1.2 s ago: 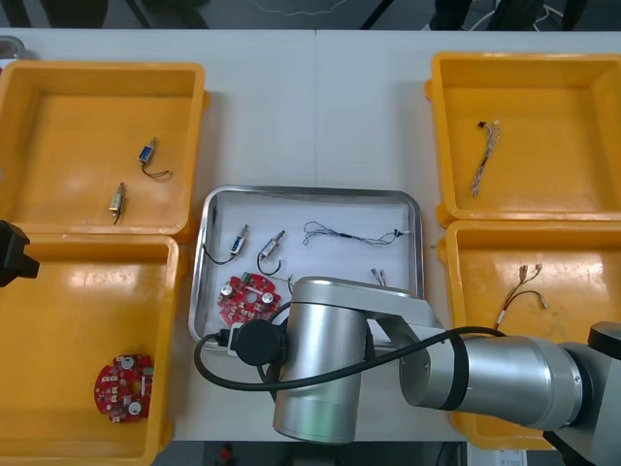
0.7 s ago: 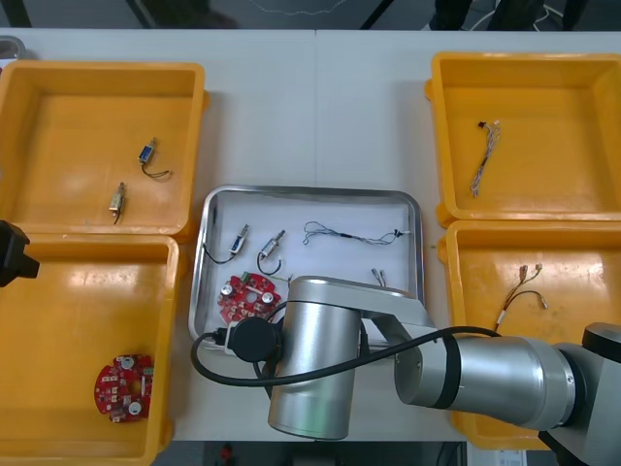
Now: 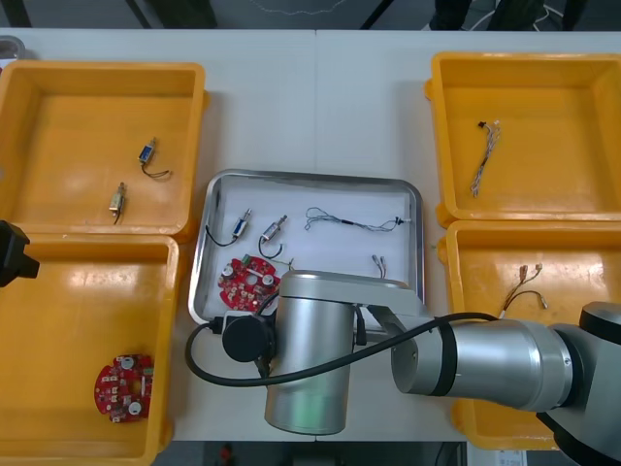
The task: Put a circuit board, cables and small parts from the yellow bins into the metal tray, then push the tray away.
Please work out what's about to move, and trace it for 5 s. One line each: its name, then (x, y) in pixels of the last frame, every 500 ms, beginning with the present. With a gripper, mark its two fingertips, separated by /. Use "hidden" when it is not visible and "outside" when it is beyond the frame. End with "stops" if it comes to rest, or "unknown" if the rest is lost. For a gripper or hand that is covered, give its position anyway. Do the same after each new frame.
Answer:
metal tray: (308, 250) (315, 231) (313, 199) (319, 161) (314, 135) (316, 121) (317, 108) stops
right gripper: (307, 327)/(306, 339) (313, 303)/(313, 315) (310, 265)/(310, 277) (310, 222)/(310, 234) (309, 195)/(309, 206) (310, 180)/(310, 190) (314, 167)/(313, 178) (316, 166)/(315, 176) (318, 173)/(315, 183) (349, 187)/(346, 198) (420, 201)/(419, 213)

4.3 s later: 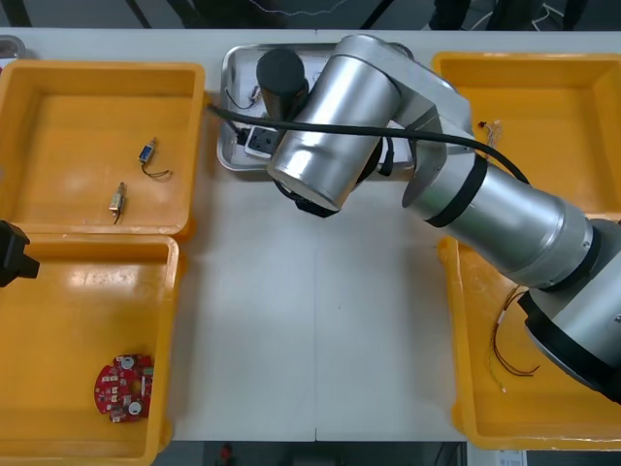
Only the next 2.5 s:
right gripper: (321, 182)/(316, 192) (392, 195)/(389, 207) (463, 209)/(463, 222) (524, 224)/(526, 237) (549, 240)/(550, 254) (573, 256)/(574, 270)

